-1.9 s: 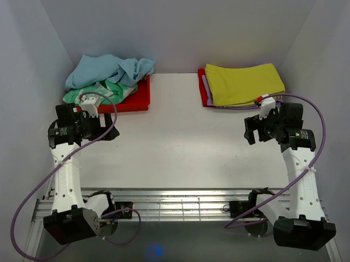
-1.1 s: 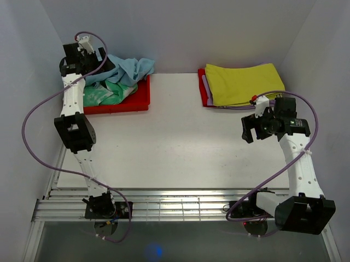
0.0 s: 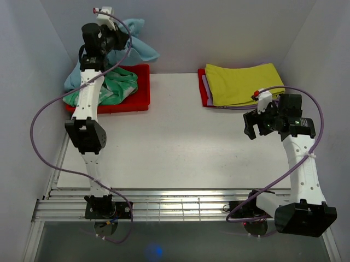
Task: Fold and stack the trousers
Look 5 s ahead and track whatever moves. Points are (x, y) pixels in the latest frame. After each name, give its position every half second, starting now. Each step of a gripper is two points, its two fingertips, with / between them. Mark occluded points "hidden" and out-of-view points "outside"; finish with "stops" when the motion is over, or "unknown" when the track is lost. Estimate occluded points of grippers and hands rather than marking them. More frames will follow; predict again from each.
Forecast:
light blue trousers: (109, 55) (142, 79) (159, 131) (173, 145) (179, 146) (179, 146) (179, 146) (179, 146) (192, 154) (206, 163) (208, 163)
robot's left gripper: (128, 35)/(128, 35) (135, 25)/(135, 25) (181, 94)/(181, 94) (207, 105)/(214, 111) (98, 103)/(107, 97) (96, 100)/(102, 94) (92, 91)/(98, 85) (98, 83)/(99, 82) (132, 60)/(132, 60) (225, 121)/(227, 127) (158, 140)/(167, 149)
robot's right gripper: (245, 131)/(261, 123) (242, 110)/(257, 97) (237, 121)/(251, 107) (237, 127)/(250, 115) (230, 137)/(242, 125) (232, 137)/(244, 126) (234, 138)/(247, 127) (236, 138)/(249, 127) (246, 123)/(262, 112) (263, 121)/(280, 111) (233, 153)/(242, 140)

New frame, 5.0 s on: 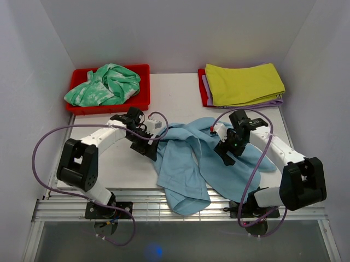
light blue trousers: (208, 163) (208, 163) (193, 154) (198, 146) (200, 144) (200, 144) (201, 144) (186, 135) (182, 132) (185, 140) (179, 143)
robot's left gripper: (145, 154)/(156, 160) (152, 153)/(154, 153) (131, 129)/(131, 129) (146, 105)/(153, 113) (125, 129)/(135, 133) (136, 131)/(142, 132) (138, 132)/(138, 132) (120, 111)/(120, 111) (92, 93)/(92, 93) (92, 162)/(92, 162) (80, 167)/(80, 167)
robot's right gripper: (226, 164)/(234, 152) (228, 164)/(235, 156) (237, 153)/(238, 152) (250, 150)/(251, 149) (246, 148)/(256, 136) (241, 176)/(248, 165) (244, 177)/(248, 171) (252, 158)/(252, 158) (273, 140)/(273, 140) (273, 137)/(273, 137) (270, 112)/(270, 112)

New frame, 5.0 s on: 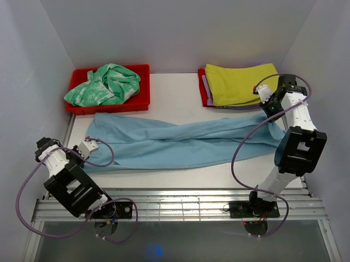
light blue trousers: (179, 143) (178, 142) (178, 142) (179, 143) (180, 147) (180, 153) (179, 156) (179, 156) (179, 156) (181, 154) (176, 149)
robot's left gripper: (83, 166)/(83, 166) (76, 166)/(76, 166) (74, 164)/(74, 164) (74, 160)/(74, 160) (73, 157)/(73, 157) (73, 170)/(73, 170) (55, 139)/(64, 147) (86, 124)/(95, 123) (89, 127)/(97, 123) (97, 124)/(104, 120) (92, 124)/(92, 124)
robot's right gripper: (271, 121)/(271, 121) (263, 114)/(268, 111) (273, 141)/(282, 133) (265, 163)/(270, 154) (276, 164)/(276, 164) (282, 186)/(283, 184) (293, 151)/(305, 137) (271, 138)/(280, 126) (273, 137)/(279, 125) (275, 131)/(275, 131) (281, 101)/(281, 101)

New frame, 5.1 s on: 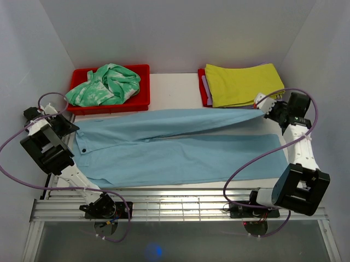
light blue trousers: (174, 148) (175, 153) (175, 153) (176, 155) (179, 157) (180, 158) (181, 157) (183, 154) stops
robot's left gripper: (78, 128)/(78, 128) (74, 133)/(81, 128) (70, 141)/(85, 139) (81, 163)/(95, 163) (84, 141)/(97, 144) (144, 152)/(148, 166) (158, 165)/(159, 179) (158, 165)/(158, 178) (158, 166)/(157, 178) (155, 153)/(158, 166) (111, 133)/(120, 137)
robot's right gripper: (277, 111)/(277, 111) (272, 144)/(281, 131) (270, 157)/(281, 144) (273, 179)/(282, 168) (269, 174)/(279, 163) (271, 138)/(282, 133) (270, 137)/(282, 134) (274, 130)/(274, 130) (275, 107)/(275, 107) (266, 120)/(281, 114) (259, 138)/(270, 133)

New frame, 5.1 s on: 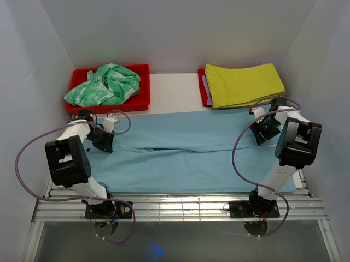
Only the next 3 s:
robot's left gripper: (110, 150)/(112, 152) (93, 122)/(101, 125) (81, 126)/(89, 121) (82, 126)/(89, 121) (88, 118)/(88, 118) (88, 114)/(88, 114) (93, 129)/(93, 129)
robot's right gripper: (259, 145)/(268, 140) (228, 124)/(233, 117) (186, 164)/(187, 157) (182, 174)/(182, 166) (184, 176)/(183, 171) (187, 180)/(187, 175) (209, 127)/(212, 122)

